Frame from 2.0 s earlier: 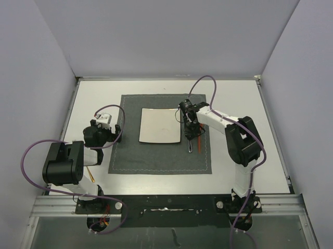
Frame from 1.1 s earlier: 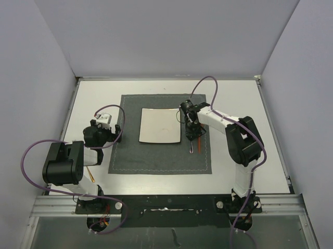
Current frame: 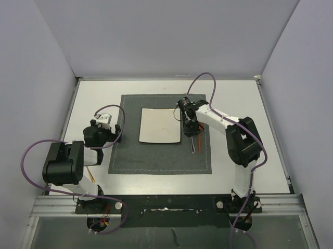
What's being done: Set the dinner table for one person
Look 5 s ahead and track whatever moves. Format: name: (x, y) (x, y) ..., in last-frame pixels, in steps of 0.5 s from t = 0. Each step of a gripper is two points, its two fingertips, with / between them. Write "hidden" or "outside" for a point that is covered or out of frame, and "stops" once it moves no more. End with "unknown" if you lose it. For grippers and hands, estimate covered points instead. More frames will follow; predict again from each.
robot's right gripper: (189, 135)/(190, 135) (190, 137)/(193, 137) (192, 137)/(194, 137) (191, 137)/(195, 137) (189, 134)/(195, 134) (182, 126)/(201, 125) (197, 120)/(217, 119) (210, 126)/(230, 121) (212, 126)/(230, 120) (211, 125)/(228, 120) (212, 123)/(230, 118)

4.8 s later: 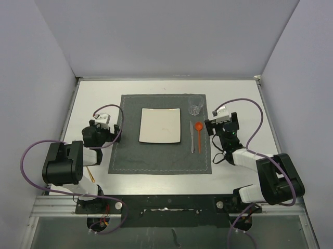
robot's left gripper: (105, 126)/(121, 129) (105, 126)/(121, 129) (106, 126)/(121, 129) (103, 102)/(123, 105) (94, 116)/(115, 118) (86, 144)/(105, 137) (82, 153)/(94, 145) (80, 157)/(92, 147) (95, 164)/(112, 157) (87, 180)/(104, 163) (91, 186)/(97, 166)
robot's right gripper: (212, 123)/(230, 118) (209, 119)/(229, 116) (199, 116)/(218, 111) (194, 115)/(211, 109) (190, 110)/(207, 105) (192, 106)/(209, 100) (190, 109)/(208, 104) (190, 114)/(207, 109) (191, 119)/(209, 112) (194, 121)/(213, 114) (195, 123)/(215, 117)

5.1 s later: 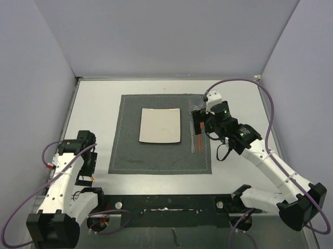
black fork: (78, 158) (78, 158) (78, 158) (78, 158) (79, 157) (80, 156) (81, 154) (83, 150) (85, 147) (86, 145) (86, 144)
robot's left gripper: (89, 185)/(93, 166) (83, 182)/(82, 165) (79, 177)/(76, 160) (74, 180)/(72, 163) (76, 181)/(76, 165) (74, 175)/(78, 159) (73, 165)/(78, 150) (74, 158)/(81, 144) (75, 154)/(82, 140) (74, 146)/(82, 132) (71, 145)/(81, 131)
robot's right gripper: (195, 123)/(215, 117) (196, 126)/(216, 119) (198, 127)/(218, 120) (197, 125)/(217, 119) (198, 125)/(219, 119) (200, 125)/(221, 119) (201, 123)/(222, 117) stops

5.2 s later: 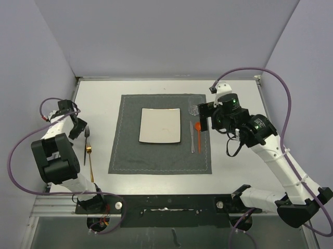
black fork: (86, 144) (86, 144) (86, 136) (88, 130) stops
robot's left gripper: (71, 145)/(81, 131) (77, 148)/(87, 135) (77, 138)/(87, 126) (78, 132)/(89, 121) (72, 131)/(85, 119) (77, 156)/(90, 143) (81, 167)/(93, 154) (79, 164)/(91, 151) (79, 159)/(90, 146) (78, 160)/(90, 147) (73, 161)/(85, 147)

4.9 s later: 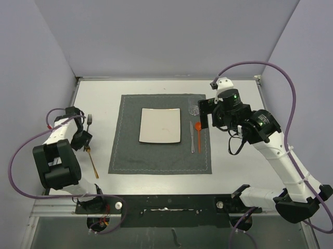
gold fork: (91, 158) (91, 158) (91, 158) (90, 154) (86, 150) (87, 146) (89, 145) (91, 144) stops
robot's left gripper: (74, 160)/(86, 147) (74, 163)/(86, 150) (75, 164)/(87, 151) (75, 159)/(87, 147) (75, 151)/(88, 141) (76, 144)/(90, 135) (80, 131)/(94, 123) (83, 127)/(97, 119) (82, 136)/(97, 128) (83, 139)/(97, 132) (87, 139)/(96, 135)
robot's right gripper: (201, 119)/(223, 113) (201, 119)/(223, 113) (201, 118)/(224, 112) (204, 117)/(226, 112) (204, 119)/(226, 114) (202, 118)/(225, 113) (197, 119)/(219, 114) (196, 118)/(217, 113) (198, 126)/(219, 123) (197, 129)/(217, 125) (196, 131)/(216, 126)

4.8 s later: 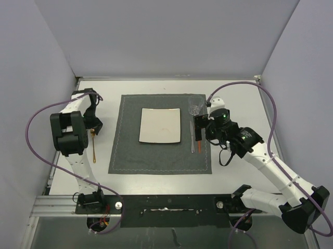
gold fork: (93, 143) (93, 143) (93, 143) (93, 143) (92, 143) (92, 143) (92, 143) (92, 145) (96, 146) (98, 147) (103, 147)
robot's left gripper: (87, 139)/(96, 135) (89, 136)/(98, 132) (89, 134)/(97, 130) (87, 134)/(94, 131) (85, 131)/(91, 128) (87, 128)/(91, 126) (87, 128)/(90, 127) (88, 129)/(90, 128) (91, 129)/(92, 129) (90, 128)/(91, 128) (99, 129)/(99, 129)

